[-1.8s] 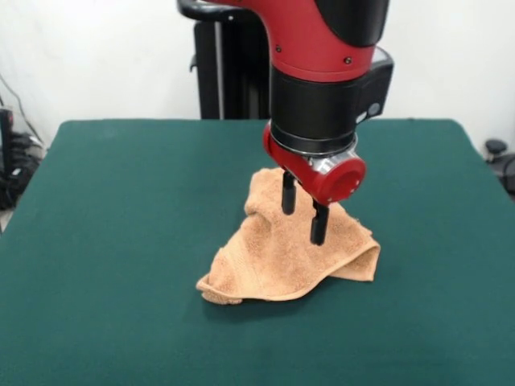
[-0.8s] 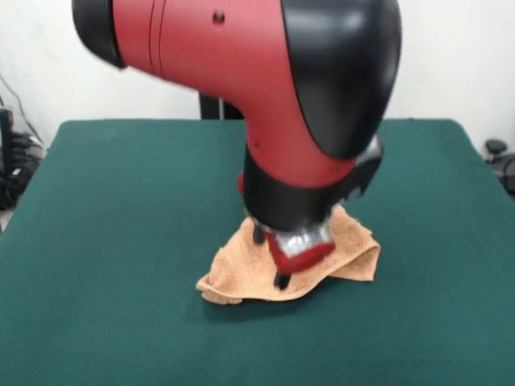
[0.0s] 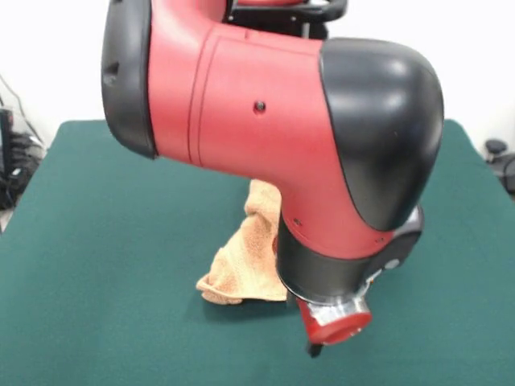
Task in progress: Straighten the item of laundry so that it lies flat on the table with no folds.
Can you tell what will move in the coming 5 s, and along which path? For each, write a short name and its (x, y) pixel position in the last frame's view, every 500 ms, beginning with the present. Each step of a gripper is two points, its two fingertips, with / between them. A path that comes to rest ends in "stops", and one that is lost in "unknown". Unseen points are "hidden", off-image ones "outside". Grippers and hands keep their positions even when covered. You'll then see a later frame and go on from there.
gripper: (308, 353)/(293, 316) (306, 371)/(293, 333) (309, 382)/(299, 343) (329, 378)/(320, 335) (340, 356)/(331, 310) (317, 305)/(313, 260) (305, 306)/(304, 261) (319, 334)/(316, 286) (374, 351)/(362, 301) (349, 357)/(339, 306) (270, 380)/(268, 329)

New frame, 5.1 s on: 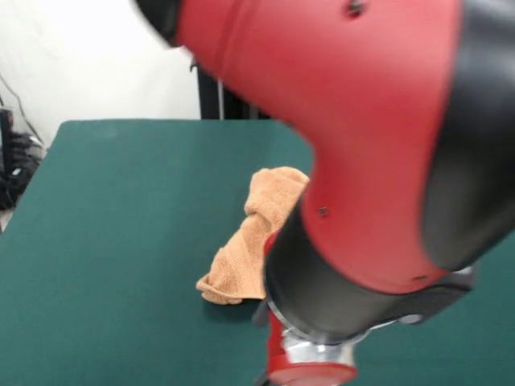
gripper: (260, 384)/(259, 333) (267, 365)/(266, 316) (361, 309)/(353, 266) (375, 300)/(366, 260) (304, 302)/(300, 263) (265, 294)/(262, 257) (255, 283)/(252, 246) (231, 274)/(228, 236) (232, 302)/(224, 263) (222, 370)/(212, 330) (236, 381)/(228, 342)

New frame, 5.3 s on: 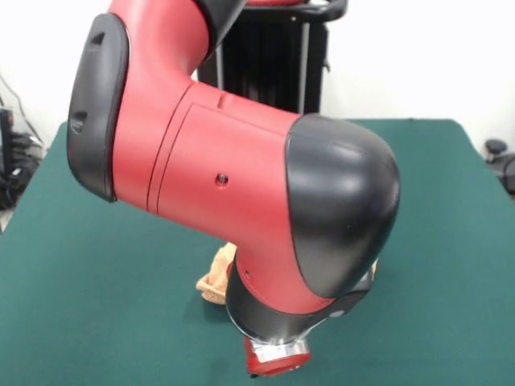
gripper: (245, 371)/(237, 332) (280, 365)/(269, 322) (320, 339)/(307, 296) (368, 262)/(355, 225) (315, 236)/(305, 201) (196, 240)/(195, 205) (180, 232)/(179, 197) (241, 233)/(234, 199) (253, 246)/(245, 212) (241, 258)/(234, 224) (240, 259)/(233, 225)

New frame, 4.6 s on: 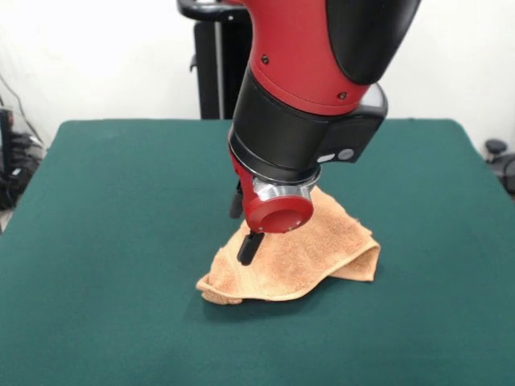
gripper: (240, 258)/(233, 225) (239, 259)/(233, 225) (232, 290)/(225, 256) (227, 337)/(218, 303) (235, 350)/(226, 318) (255, 335)/(245, 301) (265, 329)/(253, 294) (273, 336)/(260, 301) (273, 330)/(261, 296) (259, 310)/(250, 277) (244, 308)/(235, 275)

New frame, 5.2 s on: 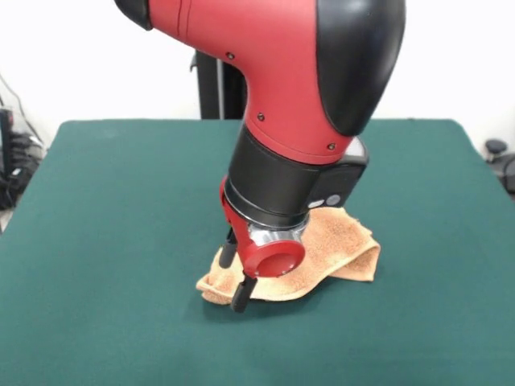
gripper: (231, 306)/(222, 274) (199, 306)/(194, 273) (171, 302)/(167, 269) (171, 305)/(166, 272) (194, 304)/(187, 271) (213, 309)/(204, 275) (219, 312)/(210, 278) (230, 324)/(219, 290) (233, 325)/(223, 291) (231, 327)/(222, 294) (247, 334)/(237, 301)

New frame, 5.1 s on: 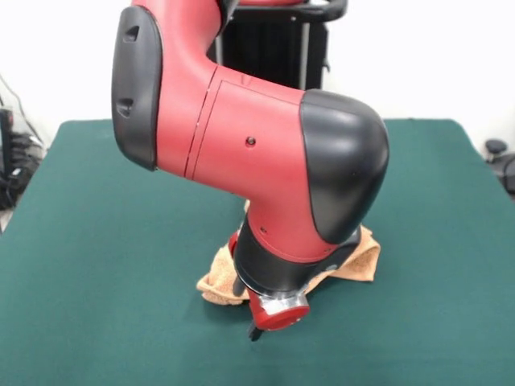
gripper: (247, 334)/(237, 301) (258, 336)/(246, 302) (261, 304)/(251, 270) (247, 288)/(237, 253) (218, 247)/(209, 210) (168, 190)/(163, 156) (143, 173)/(140, 142) (159, 193)/(152, 164) (179, 192)/(171, 164) (208, 216)/(199, 188) (221, 249)/(214, 220)

